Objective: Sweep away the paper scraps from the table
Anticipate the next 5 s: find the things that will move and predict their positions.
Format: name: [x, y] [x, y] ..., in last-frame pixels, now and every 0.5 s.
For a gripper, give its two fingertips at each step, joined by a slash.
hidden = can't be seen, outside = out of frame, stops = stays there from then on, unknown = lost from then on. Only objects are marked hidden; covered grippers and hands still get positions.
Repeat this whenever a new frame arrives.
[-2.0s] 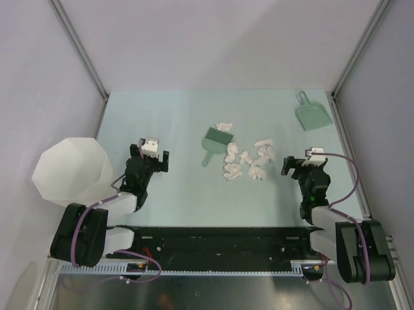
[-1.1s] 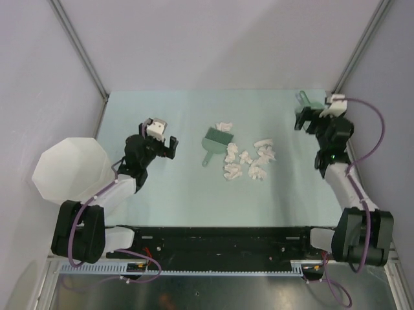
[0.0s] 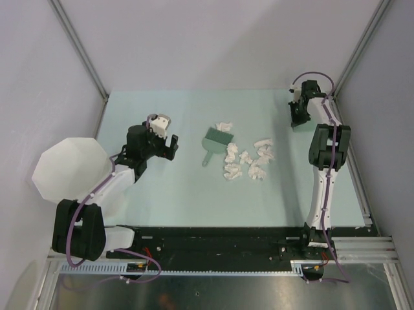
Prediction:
green dustpan: [307, 116] hidden [188, 149] [171, 175] [166, 185] stops
green hand brush: [216, 144] [216, 144] [216, 144] [216, 144] [216, 144] [216, 144] [216, 144] [216, 144] [214, 147] [211, 152] [206, 157]
robot's left gripper: [159, 137]/[177, 146] [157, 131]/[176, 141] [133, 115]/[156, 121] [129, 118]/[152, 124] [135, 119]/[157, 126] [193, 129]/[200, 144] [207, 134]/[206, 148] [206, 142]/[202, 150] [206, 147]/[206, 148] [201, 158]/[201, 158] [201, 168]/[201, 168]
robot's right gripper: [293, 126]/[293, 126] [285, 119]/[285, 119] [211, 162]/[211, 162] [187, 186]/[187, 186] [198, 186]/[185, 168] [228, 147]/[239, 127] [238, 154]/[251, 135] [235, 160]/[247, 141] [233, 164]/[245, 144] [234, 154]/[250, 140] [213, 167]/[229, 154]

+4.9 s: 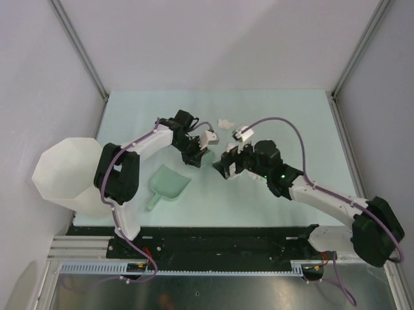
green hand brush: [206, 157] [207, 160] [207, 160] [207, 160] [206, 160] [206, 152] [217, 142] [231, 147] [215, 169] [209, 176] [208, 176]
robot's left gripper: [200, 167]/[200, 167] [201, 169]/[201, 169] [201, 168]/[201, 168] [201, 169]/[201, 169] [201, 169]/[201, 169] [199, 159]/[204, 173] [179, 132]/[192, 150] [156, 187]/[165, 206] [182, 135]/[191, 160] [208, 158]/[207, 183] [208, 177]/[208, 177]
robot's right gripper: [214, 163]/[230, 150] [219, 160]/[231, 160] [220, 160]/[228, 171] [218, 163]/[223, 177] [217, 167]/[218, 171] [218, 163]/[218, 164] [231, 144]/[232, 144] [249, 149]/[249, 149] [237, 163]/[237, 163] [228, 171]/[228, 170] [228, 181]/[233, 160]

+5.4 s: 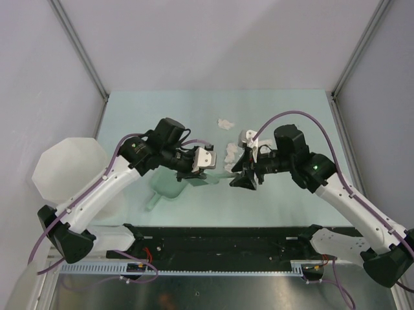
green dustpan: [168, 185] [168, 185] [168, 185] [168, 185] [171, 185] [176, 177] [176, 166] [173, 168] [175, 169] [177, 171] [179, 162]
green hand brush: [207, 176] [208, 174] [221, 158] [236, 140] hidden hidden hidden hidden hidden [187, 155] [198, 139]
small crumpled paper scrap: [226, 124] [226, 124] [226, 124] [226, 124] [226, 124] [226, 124] hidden [197, 158] [191, 162] [184, 167] [183, 154]
robot's left gripper: [207, 177]/[207, 178] [205, 170]/[204, 184] [163, 171]/[174, 191] [149, 190]/[161, 207] [149, 199]/[157, 208] [156, 190]/[158, 193] [156, 177]/[158, 180] [149, 177]/[151, 181] [149, 177]/[150, 181] [150, 179]/[152, 183] [157, 178]/[158, 182]
robot's right gripper: [230, 183]/[231, 170] [228, 175]/[228, 174] [253, 149]/[253, 149] [255, 146]/[256, 145] [252, 122]/[252, 122] [242, 107]/[243, 107] [219, 138]/[219, 137] [221, 122]/[221, 122] [214, 145]/[214, 145] [191, 152]/[191, 152] [205, 143]/[206, 142]

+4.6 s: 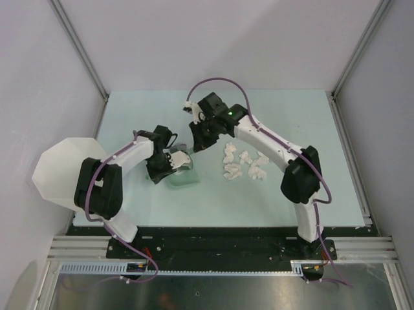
green dustpan: [177, 171] [180, 154] [185, 128] [133, 100] [92, 112] [63, 137] [34, 163] [25, 102] [88, 122] [154, 162] [178, 175]
green hand brush: [187, 155] [208, 130] [243, 98] [238, 115] [228, 126] [220, 131] [213, 135] [243, 128] [236, 135] [222, 141] [213, 145]
small crumpled paper scrap: [182, 168] [184, 145] [188, 111] [141, 107] hidden hidden hidden hidden hidden hidden hidden
elongated crumpled paper scrap: [230, 152] [230, 152] [230, 152] [230, 152] [230, 152] [230, 152] [230, 152] [230, 152] [222, 154] [212, 157] [204, 162]
robot's left gripper: [155, 179]/[156, 183] [159, 177]/[160, 181] [169, 150]/[171, 154] [124, 118]/[130, 121] [62, 149]/[70, 150] [14, 193]/[21, 196] [6, 178]/[9, 185] outside [106, 110]/[110, 115] [151, 173]/[153, 178] [155, 184]/[157, 188]
robot's right gripper: [195, 151]/[196, 151] [209, 140]/[210, 140] [262, 107]/[262, 107] [255, 126]/[256, 125] [246, 132]/[246, 132] [240, 136]/[240, 136] [234, 139]/[234, 138] [254, 132]/[255, 132] [243, 147]/[244, 146] [223, 145]/[224, 144] [232, 135]/[233, 134]

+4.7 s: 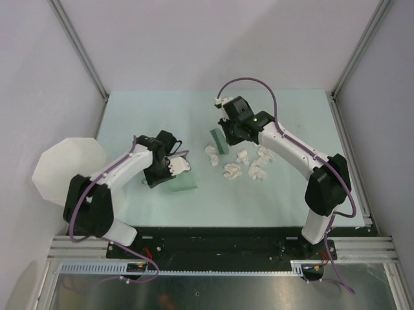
green dustpan: [175, 176] [180, 174] [187, 169] [189, 143] [153, 101] [84, 104] [59, 123] [34, 142] [63, 119] [145, 106] [167, 146]
green hand brush: [221, 140] [207, 149] [202, 148] [230, 121] [269, 101] [258, 115] [255, 118] [251, 121] [250, 129] [244, 144] [230, 153]
elongated crumpled paper scrap: [212, 155] [198, 167] [191, 171] [189, 147] [154, 112] [99, 119] hidden hidden hidden hidden hidden
round crumpled paper scrap: [232, 171] [232, 171] [232, 171] [232, 171] [232, 171] [232, 171] [232, 171] [232, 171] [232, 171] [231, 171] [217, 171]
robot's left gripper: [151, 182]/[152, 187] [159, 179]/[160, 183] [163, 178]/[164, 181] [176, 162]/[178, 165] [140, 115]/[144, 118] [66, 139]/[74, 140] [9, 182]/[16, 187] outside outside/[3, 124] [130, 124]/[134, 129] [165, 178]/[165, 183]
robot's right gripper: [229, 141]/[230, 140] [227, 143]/[228, 142] [209, 150]/[210, 150] [256, 117]/[256, 117] [276, 120]/[277, 120] [269, 126]/[270, 126] [263, 129]/[264, 129] [262, 131]/[263, 131] [260, 138]/[261, 138] [256, 151]/[257, 151] [261, 165]/[262, 164]

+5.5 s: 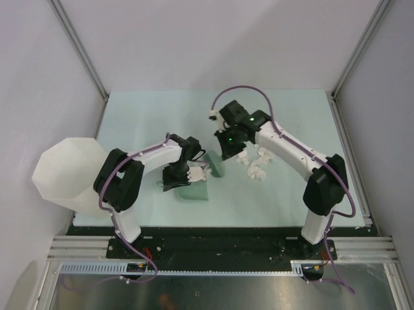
green dustpan: [188, 184] [189, 168] [191, 151] [166, 113] [118, 101] [64, 121] [39, 137] [26, 148] [27, 128] [45, 92] [116, 92]
green hand brush: [217, 163] [217, 152] [226, 138] [241, 134] [241, 139] [237, 142] [233, 141] [229, 141] [238, 137] [252, 132] [255, 135]
round crumpled paper scrap: [204, 170] [197, 158] [196, 143] [161, 112] [121, 111] [79, 133] hidden hidden hidden hidden hidden
robot's left gripper: [164, 186]/[165, 190] [164, 183]/[165, 187] [173, 167]/[175, 171] [159, 131]/[163, 135] [109, 124]/[114, 127] [62, 150]/[69, 151] [17, 171]/[25, 174] outside outside [3, 103]/[12, 108] [98, 103]/[105, 107]
robot's right gripper: [225, 159]/[225, 158] [214, 159]/[215, 158] [234, 143]/[235, 143] [267, 134]/[267, 134] [259, 142]/[259, 142] [256, 145]/[256, 145] [250, 142]/[251, 142] [249, 143]/[249, 142] [248, 143]/[249, 142] [263, 137]/[264, 137] [261, 137]/[262, 137]

